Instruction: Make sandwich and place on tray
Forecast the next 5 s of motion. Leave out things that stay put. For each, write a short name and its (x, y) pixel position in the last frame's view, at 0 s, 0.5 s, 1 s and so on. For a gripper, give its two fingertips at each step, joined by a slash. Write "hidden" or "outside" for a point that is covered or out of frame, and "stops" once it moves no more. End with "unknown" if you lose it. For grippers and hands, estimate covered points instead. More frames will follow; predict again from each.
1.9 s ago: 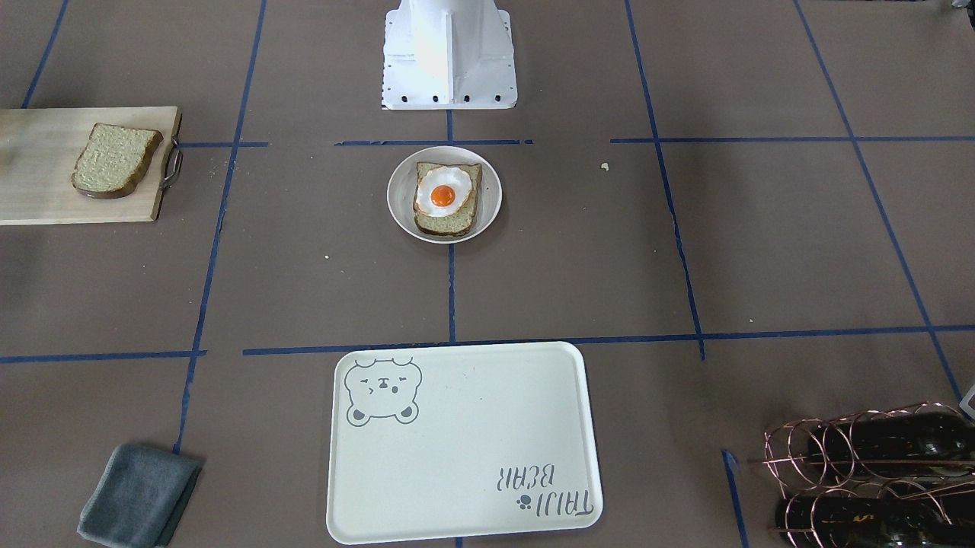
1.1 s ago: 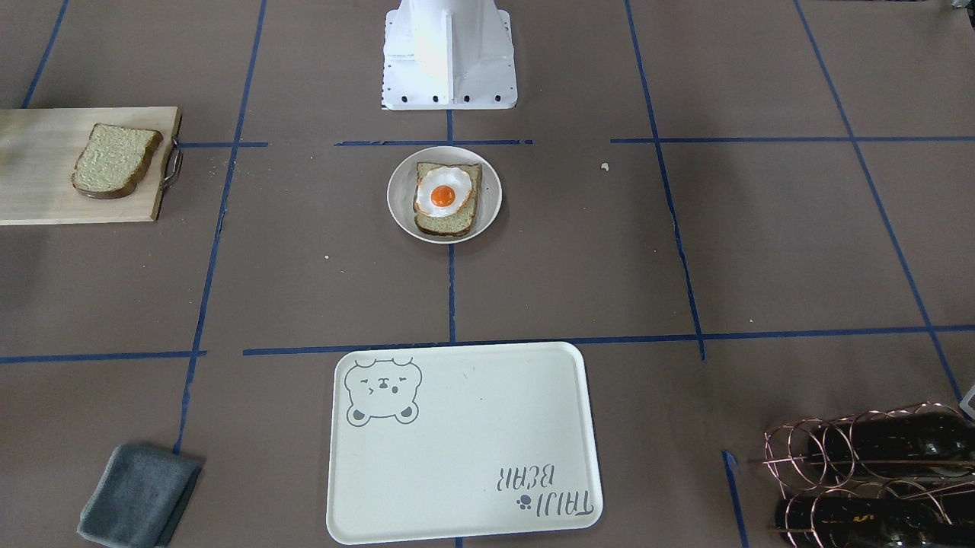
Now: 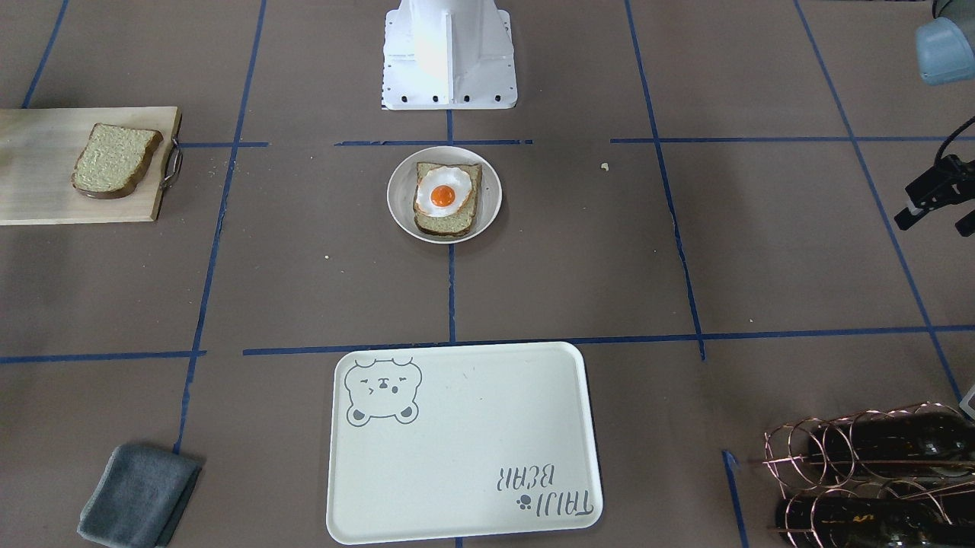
plain bread slice: (116, 160) (116, 160) (116, 160) (116, 160) (116, 160) (114, 160) (111, 159) (110, 158) (122, 157) (134, 156) (170, 157)
robot's left gripper: (959, 231)/(902, 225) (861, 219)/(812, 210) (804, 208)/(759, 199) stops
robot's right gripper: outside (27, 218)/outside (69, 179)/(21, 179) (77, 154)/(28, 155) (101, 156)/(52, 157) (108, 157)/(61, 157) (104, 157)/(68, 157) (95, 158)/(85, 158) (101, 157)/(93, 157) (106, 153)/(104, 153) (118, 144)/(116, 144)

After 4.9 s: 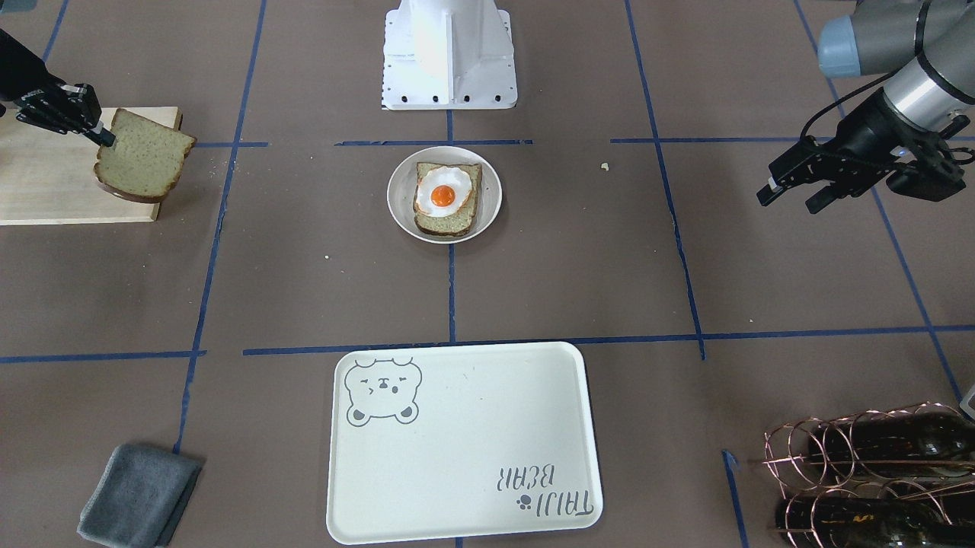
plain bread slice: (143, 155) (238, 162) (332, 168) (417, 174) (443, 178) (449, 182) stops
robot's left gripper: (807, 209)/(761, 202) (807, 210)/(762, 203) (807, 212)/(762, 205) (807, 213)/(763, 207) (809, 215)/(764, 210) (809, 221)/(765, 216) (789, 223)/(745, 217) (699, 225)/(654, 220) (594, 203)/(548, 204) (542, 189)/(503, 192) (518, 188)/(491, 190)
robot's right gripper: (113, 145)/(110, 145) (169, 158)/(167, 159) (296, 170)/(295, 171) (397, 165)/(395, 166) (424, 171)/(422, 171) (420, 175)/(418, 176) (417, 181)/(386, 187) (374, 190)/(321, 191) (286, 211)/(225, 216) (209, 225)/(144, 233) (176, 225)/(111, 234)

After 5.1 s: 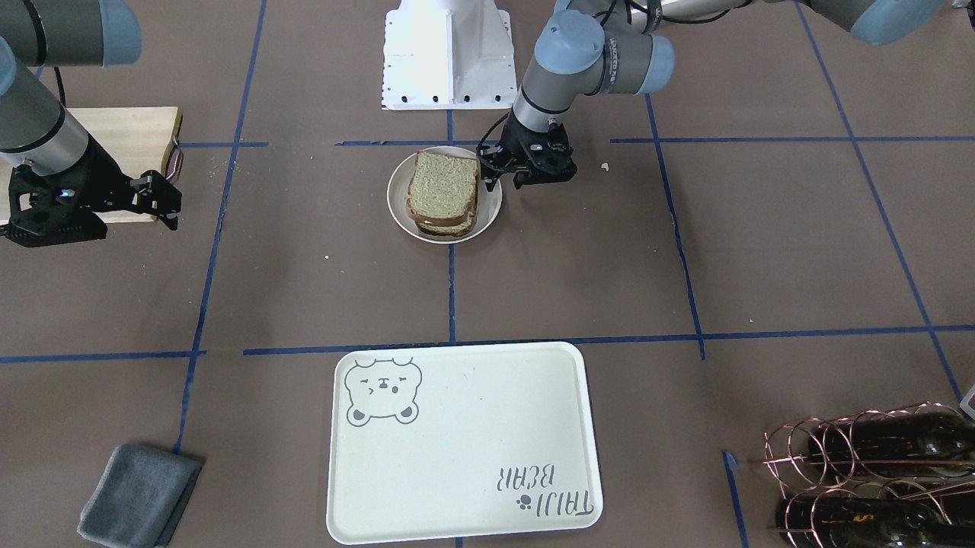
plain bread slice: (445, 187) (445, 187) (440, 190) (435, 192) (439, 235) (451, 307) (463, 380) (463, 408) (459, 420) stops
round white plate: (443, 195) (443, 195) (440, 196) (437, 197) (442, 238) (453, 308) (465, 379) (466, 408) (464, 421) stops
robot's left gripper: (515, 186)/(489, 189) (508, 190)/(488, 192) (496, 194)/(492, 194) (487, 186)/(485, 186) (504, 196)/(502, 196) (514, 254)/(513, 254) (507, 326)/(505, 328) (501, 365)/(500, 366) (497, 373)/(496, 375) (519, 342)/(499, 362) (575, 274)/(537, 294)
robot's right gripper: (173, 225)/(108, 233) (169, 225)/(103, 233) (168, 225)/(102, 233) (163, 226)/(97, 233) (123, 226)/(55, 235) (28, 238)/outside outside outside outside outside outside

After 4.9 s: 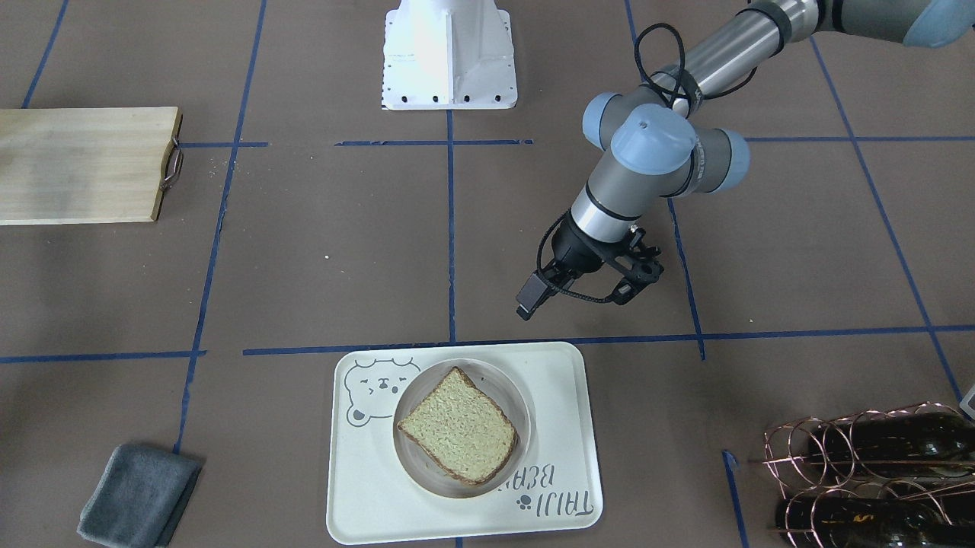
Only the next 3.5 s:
robot's left gripper: (557, 293)/(522, 318) (636, 250)/(589, 262) (773, 251)/(714, 256) (955, 225)/(884, 226) outside outside outside outside

